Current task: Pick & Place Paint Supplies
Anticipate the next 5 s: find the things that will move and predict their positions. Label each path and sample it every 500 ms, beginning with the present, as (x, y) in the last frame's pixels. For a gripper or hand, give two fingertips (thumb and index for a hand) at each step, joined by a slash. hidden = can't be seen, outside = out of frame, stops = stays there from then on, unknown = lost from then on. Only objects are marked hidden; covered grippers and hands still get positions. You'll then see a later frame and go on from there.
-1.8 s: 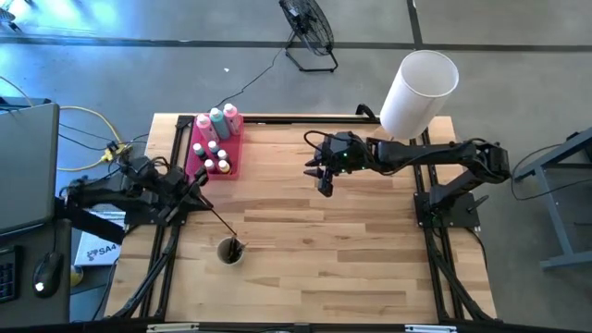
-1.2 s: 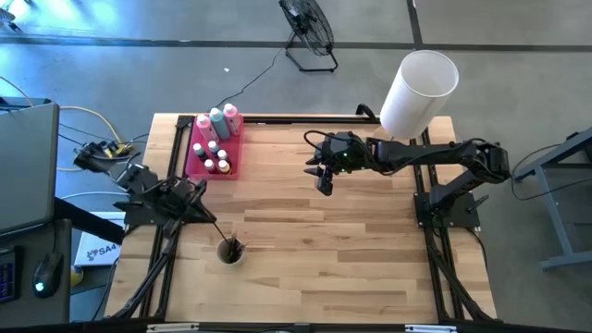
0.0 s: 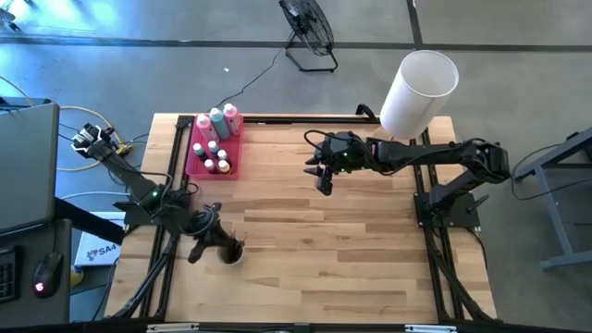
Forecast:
robot's left gripper: (233, 243)/(232, 246) (232, 245)/(231, 248) (232, 245)/(231, 248) (234, 243)/(231, 250) (232, 223)/(229, 233) (234, 207)/(233, 216) (242, 200)/(242, 200) (254, 189)/(254, 189) (257, 184)/(257, 184) (256, 187)/(256, 187) (256, 182)/(256, 182)
robot's right gripper: (305, 169)/(306, 164) (305, 172)/(306, 166) (304, 173)/(305, 167) (304, 173)/(305, 167) (304, 176)/(305, 170) (304, 185)/(304, 179) (306, 187)/(305, 181) (307, 188)/(306, 182) (310, 187)/(309, 180) (309, 193)/(309, 186) (320, 190)/(320, 183)

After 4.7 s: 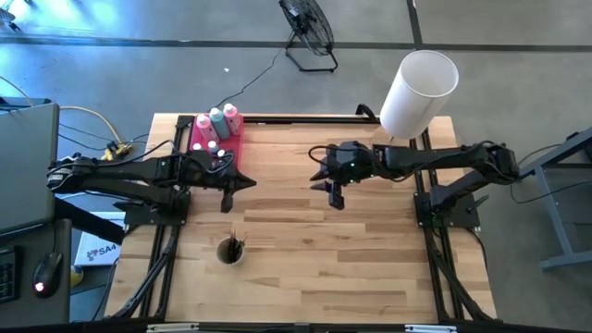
robot's left gripper: (256, 184)/(256, 184) (257, 181)/(257, 181) (262, 174)/(262, 175) (268, 169)/(268, 169) (282, 159)/(282, 159) (294, 137)/(294, 137) (295, 131)/(295, 131) (295, 130)/(295, 130) (295, 138)/(295, 138) (280, 120)/(280, 120) (276, 115)/(276, 115)
robot's right gripper: (311, 187)/(311, 181) (325, 188)/(326, 182) (331, 178)/(331, 177) (344, 170)/(344, 170) (349, 169)/(349, 169) stops

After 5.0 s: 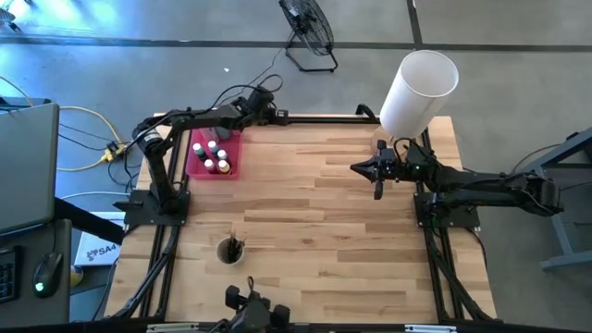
robot's left gripper: (276, 115)/(276, 115) (284, 119)/(284, 119) (288, 124)/(288, 124) (280, 130)/(280, 130) (286, 129)/(286, 129) (282, 122)/(282, 122) (281, 123)/(281, 123) (279, 122)/(279, 122) (280, 129)/(280, 129) (278, 125)/(278, 125) (263, 119)/(263, 119)
robot's right gripper: (351, 166)/(351, 166) (351, 165)/(351, 165) (351, 167)/(351, 166) (352, 160)/(352, 160) (353, 155)/(353, 155) (354, 153)/(354, 153) (355, 150)/(355, 150) stops

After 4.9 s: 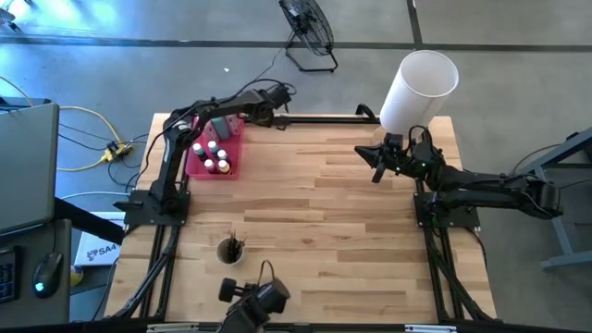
thin black paintbrush: (273, 125) (275, 125) (275, 125) (275, 125) (276, 125) (282, 126) (285, 127) (285, 127) (289, 127) (297, 128) (297, 128)
robot's left gripper: (263, 121)/(263, 121) (260, 122)/(260, 122) (265, 119)/(265, 119) (260, 125)/(260, 125) (263, 124)/(263, 124) (282, 131)/(282, 131) (268, 119)/(268, 119) (265, 123)/(265, 123) (263, 124)/(263, 124) (273, 125)/(273, 125) (282, 128)/(282, 128)

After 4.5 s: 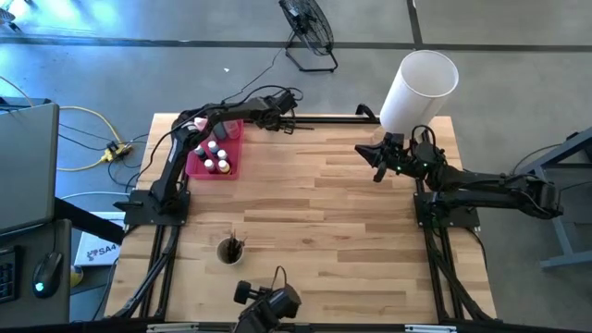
robot's left gripper: (273, 125)/(273, 125) (282, 128)/(282, 128) (299, 117)/(299, 117) (300, 117)/(300, 117) (299, 116)/(299, 116) (301, 118)/(301, 118) (310, 120)/(310, 120) (314, 116)/(314, 116) (310, 108)/(310, 108) (301, 119)/(301, 119) (286, 121)/(286, 121)

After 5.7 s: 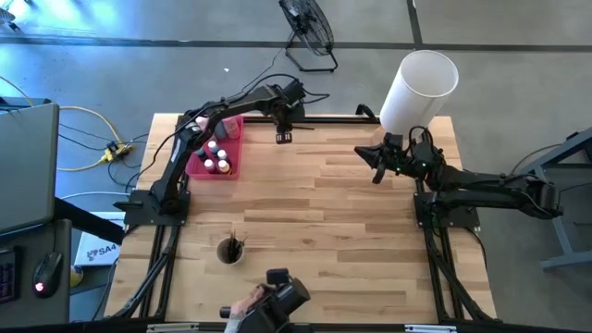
hand on the left: (260, 298)/(264, 288) (259, 296)/(261, 285) (258, 295)/(261, 284) (256, 294)/(257, 283) (252, 291)/(253, 280) (252, 295)/(252, 284) (250, 299)/(249, 288) (248, 302)/(247, 291) (250, 302)/(249, 292) (251, 302)/(250, 292) (246, 310)/(247, 300)
robot's left gripper: (288, 125)/(288, 129) (286, 124)/(287, 128) (285, 127)/(286, 131) (282, 129)/(283, 133) (277, 118)/(277, 122) (275, 121)/(276, 125) (278, 132)/(279, 135) (277, 124)/(279, 127) (280, 126)/(282, 129) (280, 128)/(281, 131) (275, 139)/(275, 139)

